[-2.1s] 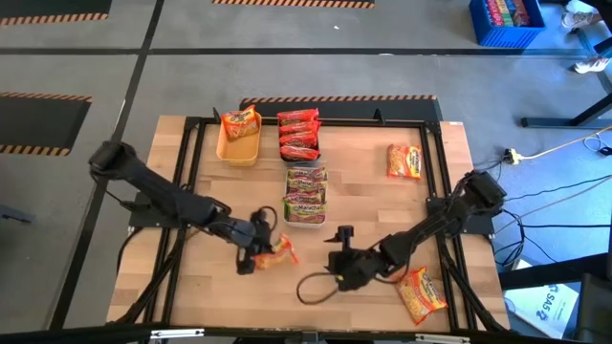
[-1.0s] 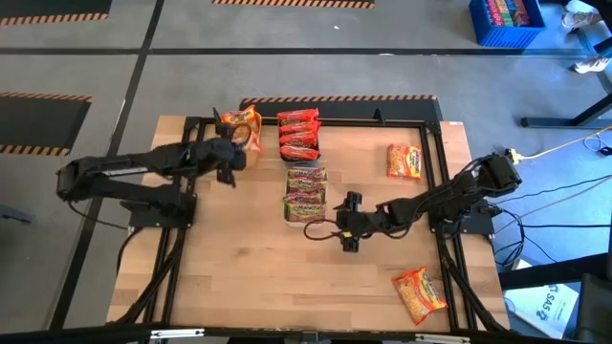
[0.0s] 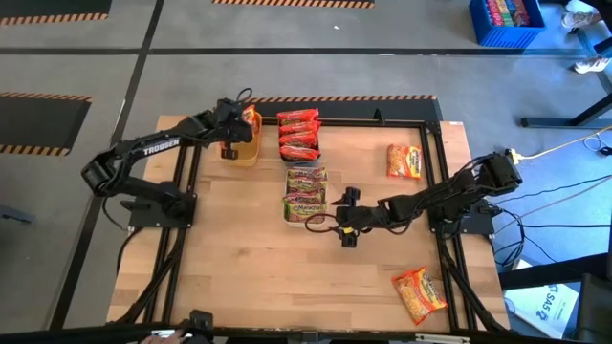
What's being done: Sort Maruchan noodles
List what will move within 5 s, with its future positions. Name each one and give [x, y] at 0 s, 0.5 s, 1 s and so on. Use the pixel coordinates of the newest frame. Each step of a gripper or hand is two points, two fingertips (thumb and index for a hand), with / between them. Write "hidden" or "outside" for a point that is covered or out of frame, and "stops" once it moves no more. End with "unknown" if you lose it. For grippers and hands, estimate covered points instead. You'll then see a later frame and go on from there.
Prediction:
orange noodle packet: [237, 129] [243, 131] [244, 135] [245, 140] stops
orange noodle packet: [404, 161] [404, 161] [404, 161] [404, 161] [404, 161] [404, 161] [404, 162] [392, 183] [371, 216] [345, 240] [319, 256]
human hand: [182, 332]/[172, 336] [188, 326]/[194, 333] [189, 327]/[195, 333] [189, 334]/[193, 339] outside outside outside outside outside outside outside
robot's left gripper: [242, 130]/[242, 131] [249, 128]/[249, 129] [249, 131]/[249, 133] [249, 124]/[251, 130] [268, 146]/[270, 154] [275, 197]/[275, 204] [277, 212]/[276, 220] [277, 213]/[277, 221] [276, 217]/[275, 225] [271, 235]/[269, 243] [275, 248]/[273, 256]
robot's right gripper: [329, 227]/[331, 205] [327, 229]/[329, 207] [327, 229]/[329, 207] [327, 229]/[330, 207] [348, 193]/[359, 175] [383, 166]/[393, 160] [400, 161]/[401, 161] [391, 176]/[392, 175] [371, 220]/[372, 219] [348, 248]/[349, 247] [322, 274]/[322, 272]

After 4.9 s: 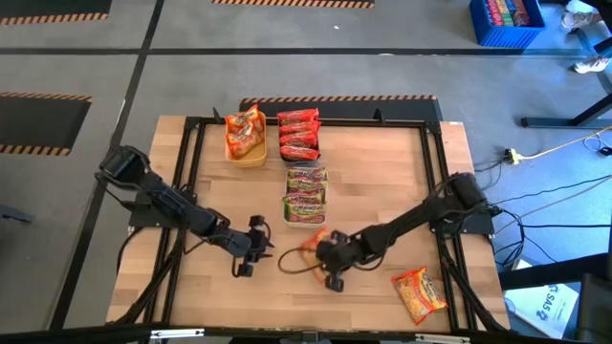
orange noodle packet: [319, 255] [318, 262] [305, 263] [293, 269] [286, 272] [286, 273] [288, 275] [284, 276] [274, 250] [260, 207] [247, 160]
robot's left gripper: [274, 248]/[273, 255] [279, 252]/[278, 259] [278, 252]/[277, 260] [277, 250]/[276, 258] [279, 245]/[279, 256] [279, 251]/[280, 261] [283, 260]/[283, 264] [282, 265]/[281, 265] [272, 247]/[272, 247] [254, 214]/[254, 214] [240, 150]/[240, 150]
robot's right gripper: [323, 268]/[323, 266] [342, 264]/[343, 262] [330, 257]/[331, 255] [303, 255]/[303, 253] [303, 252]/[303, 250] [302, 251]/[303, 249] [302, 251]/[303, 249] [304, 246]/[305, 244] [320, 221]/[320, 218] [345, 177]/[346, 175] [342, 157]/[343, 156]

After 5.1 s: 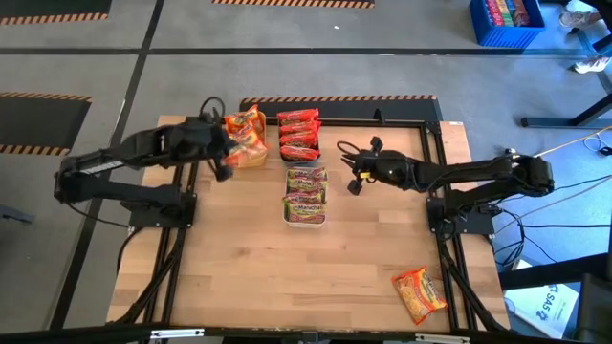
orange noodle packet: [245, 150] [243, 137] [244, 140] [244, 143] [245, 146] stops
orange noodle packet: [419, 294] [419, 294] [419, 294] [419, 294] [419, 294] [419, 294] [419, 294] [418, 294] [405, 290] [373, 279] [340, 268]
robot's left gripper: [239, 144]/[239, 144] [243, 129]/[243, 129] [247, 134]/[247, 134] [247, 141]/[247, 141] [249, 134]/[252, 141] [268, 163]/[269, 170] [267, 206]/[266, 213] [263, 218]/[262, 226] stops
robot's right gripper: [341, 159]/[342, 157] [341, 162]/[341, 161] [338, 169]/[338, 167] [338, 169]/[338, 167] [336, 174]/[336, 172] [346, 198]/[346, 198] [375, 249]/[375, 249] [405, 289]/[405, 289] [433, 291]/[433, 291] [399, 276]/[399, 276] [336, 263]/[336, 263]

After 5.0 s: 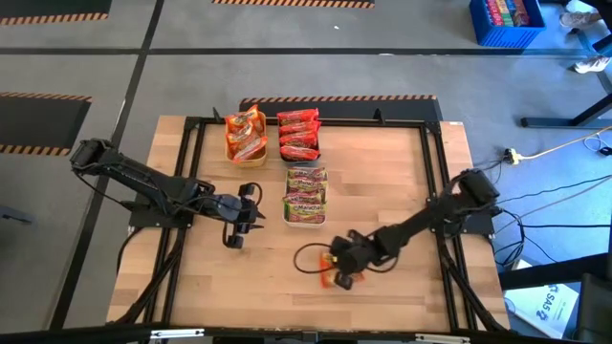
orange noodle packet: [340, 268] [320, 262] [299, 256] [290, 253] [290, 253] [290, 253] [289, 254] [290, 255] [294, 258] [293, 255] [278, 225]
robot's left gripper: [265, 219]/[264, 227] [266, 219]/[264, 226] [265, 231]/[265, 242] [271, 232]/[272, 243] [271, 236]/[273, 247] [266, 232]/[268, 240] [268, 231]/[271, 237] [270, 238]/[276, 245] [286, 248]/[291, 257] [291, 256]/[293, 259] [287, 258]/[287, 259]
robot's right gripper: [336, 263]/[336, 263] [296, 253]/[296, 253] [296, 261]/[296, 261] [306, 261]/[306, 261] [311, 255]/[311, 255] [312, 256]/[312, 256] [315, 248]/[315, 248] [314, 246]/[314, 246] [308, 252]/[308, 252] [308, 252]/[308, 252] [320, 249]/[320, 249]

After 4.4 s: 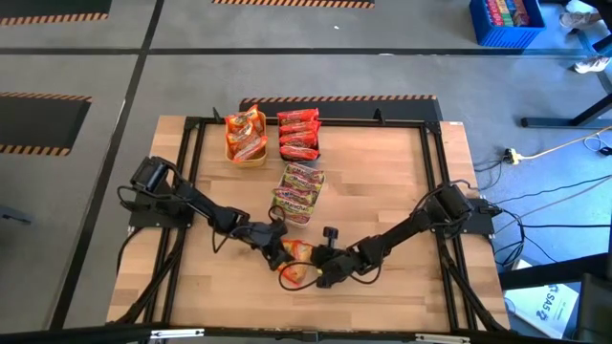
orange noodle packet: [249, 149] [249, 149] [249, 149] [249, 149] [249, 149] [248, 148] [245, 147] hidden hidden [235, 145] [235, 145]
orange noodle packet: [295, 261] [281, 231] [266, 200] [251, 170] [251, 145] [248, 137] [245, 144] [240, 149] [234, 153] stops
robot's left gripper: [291, 255]/[293, 259] [290, 257]/[290, 258] [270, 244]/[270, 244] [250, 176]/[250, 177] [257, 144]/[257, 144] [245, 126]/[245, 126] [247, 145]/[247, 146] [237, 147]/[237, 148] [233, 156]/[233, 157] [236, 161]/[235, 162] [238, 155]/[238, 162]
robot's right gripper: [308, 252]/[308, 252] [314, 250]/[314, 250] [337, 245]/[337, 245] [335, 222]/[335, 222] [335, 198]/[335, 198] stops

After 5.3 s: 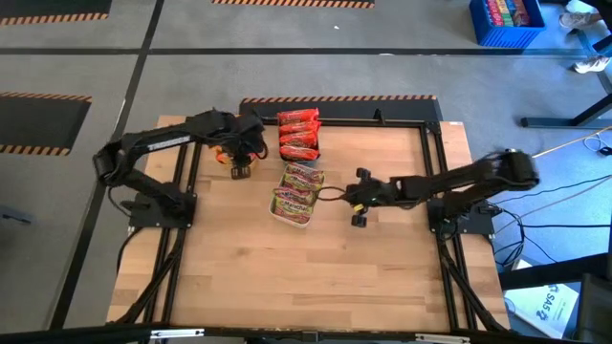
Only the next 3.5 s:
robot's left gripper: [247, 155]/[248, 162] [270, 165]/[270, 167] [266, 178]/[266, 178] [252, 178]/[252, 178] [245, 180]/[245, 181] stops
robot's right gripper: [340, 199]/[340, 199] [352, 189]/[352, 189] [362, 189]/[362, 189] [381, 186]/[381, 186] [386, 179]/[386, 179] [383, 188]/[383, 188] stops

